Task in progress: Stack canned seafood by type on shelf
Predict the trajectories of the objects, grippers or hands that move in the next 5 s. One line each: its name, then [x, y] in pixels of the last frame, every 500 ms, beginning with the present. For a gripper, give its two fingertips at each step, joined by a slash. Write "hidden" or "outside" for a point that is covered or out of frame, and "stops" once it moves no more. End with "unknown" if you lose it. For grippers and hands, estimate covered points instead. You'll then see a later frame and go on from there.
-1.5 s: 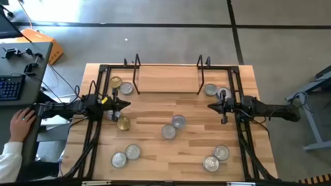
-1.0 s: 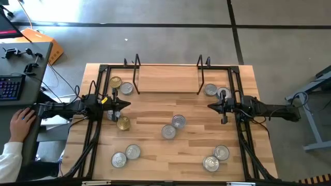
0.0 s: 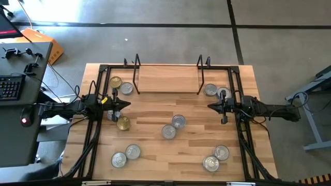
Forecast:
silver can with blue label: [178, 122] [178, 122] [178, 122] [178, 122] [178, 122] [178, 122] [178, 122] [178, 122] [178, 122] [178, 122] [186, 119]
robot's right gripper: [207, 106]/[207, 106] [207, 106]/[207, 106] [207, 106]/[207, 106] [207, 106]/[207, 106] [207, 106]/[207, 106] [207, 106]/[207, 106] [207, 106]/[207, 106] [214, 97]/[214, 97] [209, 107]/[209, 107] [183, 124]/[182, 120] [186, 119]/[187, 116]

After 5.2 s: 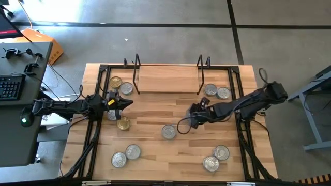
silver can with blue label: [192, 116] [195, 115] [196, 113] [189, 114] [180, 113] [176, 112] [178, 107] [181, 103] [178, 104] [175, 106] [168, 112]
robot's left gripper: [133, 102]/[133, 102] [134, 102]/[134, 102] [134, 103]/[134, 103] [134, 105]/[134, 105] [134, 105]/[134, 105] [134, 105]/[134, 105] [136, 109]/[136, 109] [137, 109]/[137, 109] [137, 109]/[137, 109] [139, 111]/[139, 111] [147, 114]/[147, 114]
robot's right gripper: [191, 112]/[192, 109] [192, 118]/[193, 113] [193, 119]/[194, 116] [190, 118]/[190, 118] [179, 115]/[179, 115] [174, 119]/[174, 119] [175, 118]/[174, 115] [177, 113]/[178, 111] [182, 107]/[182, 104] [174, 114]/[174, 114] [166, 117]/[166, 117]

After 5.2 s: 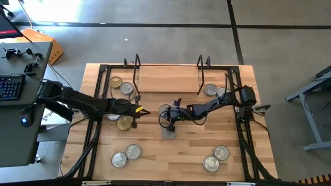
robot's left gripper: [151, 113]/[151, 113] [157, 113]/[156, 117] [159, 113]/[157, 119] [159, 114]/[157, 120] [162, 111]/[160, 114] [161, 112]/[159, 114] [164, 107]/[163, 110] [160, 100]/[160, 103] [159, 112]/[158, 115] [159, 102]/[159, 105] [160, 111]/[159, 114]
robot's right gripper: [163, 117]/[163, 117] [159, 116]/[159, 116] [158, 114]/[158, 114] [159, 114]/[159, 114] [167, 125]/[167, 125] [177, 108]/[177, 108] [175, 112]/[175, 112] [177, 126]/[177, 126] [176, 108]/[177, 107] [174, 117]/[175, 116] [176, 117]/[177, 115]

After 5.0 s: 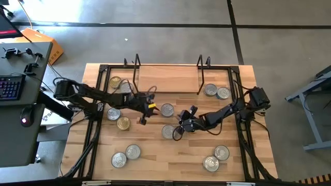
silver can with blue label: [167, 111] [169, 111] [168, 112] [168, 112] [170, 113] [171, 103] [172, 83] [180, 80] [187, 76] [189, 74] [189, 74]
robot's left gripper: [160, 111]/[159, 114] [167, 114]/[165, 118] [165, 118]/[165, 118] [167, 117]/[167, 117] [169, 116]/[169, 116] [161, 115]/[161, 115] [151, 120]/[151, 120] [151, 123]/[151, 123] stops
robot's right gripper: [176, 117]/[177, 115] [174, 118]/[175, 116] [175, 120]/[176, 116] [175, 119]/[173, 111] [171, 117]/[171, 112] [176, 112]/[177, 108] [173, 86]/[175, 83] [187, 79]/[189, 75] [184, 83]/[187, 78] [187, 79]/[188, 78] [184, 76]/[185, 75]

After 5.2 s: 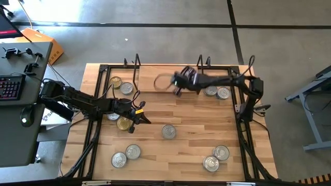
silver can with blue label: [114, 114] [114, 114] [114, 114] [114, 114] [114, 114] [114, 114] hidden [134, 107] [140, 107] [144, 109] [148, 112]
robot's left gripper: [151, 123]/[151, 123] [150, 125]/[150, 125] [153, 121]/[153, 121] [153, 121]/[153, 121] [135, 110]/[135, 110] [116, 111]/[116, 111] [127, 111]/[127, 111] [136, 111]/[136, 111] [133, 108]/[133, 108] [147, 114]/[147, 115] [147, 118]/[145, 124]
robot's right gripper: [179, 82]/[180, 81] [185, 118]/[185, 118] [209, 148]/[209, 148] [206, 134]/[206, 134] [180, 109]/[180, 109] [166, 116]/[166, 116] [163, 121]/[163, 121] [164, 121]/[164, 121] [164, 121]/[164, 121] stops

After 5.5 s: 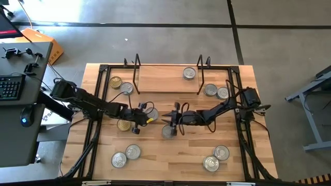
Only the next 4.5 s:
silver can with blue label: [152, 114] [152, 115] [153, 114] [157, 111] [161, 109] [165, 106] [179, 91] [186, 85] [188, 84] [189, 84]
robot's left gripper: [150, 120]/[150, 120] [152, 118]/[152, 118] [153, 114]/[153, 114] [153, 114]/[153, 114] [155, 114]/[155, 114] [154, 111]/[154, 111] [150, 108]/[150, 108] [151, 108]/[151, 108] stops
robot's right gripper: [161, 120]/[162, 116] [159, 123]/[158, 114] [158, 119]/[158, 109] [161, 122]/[160, 113] [157, 121]/[157, 112] [162, 113]/[162, 109] [182, 91]/[183, 88] [187, 88]/[188, 84] [188, 92]/[189, 84] [180, 95]/[184, 88]

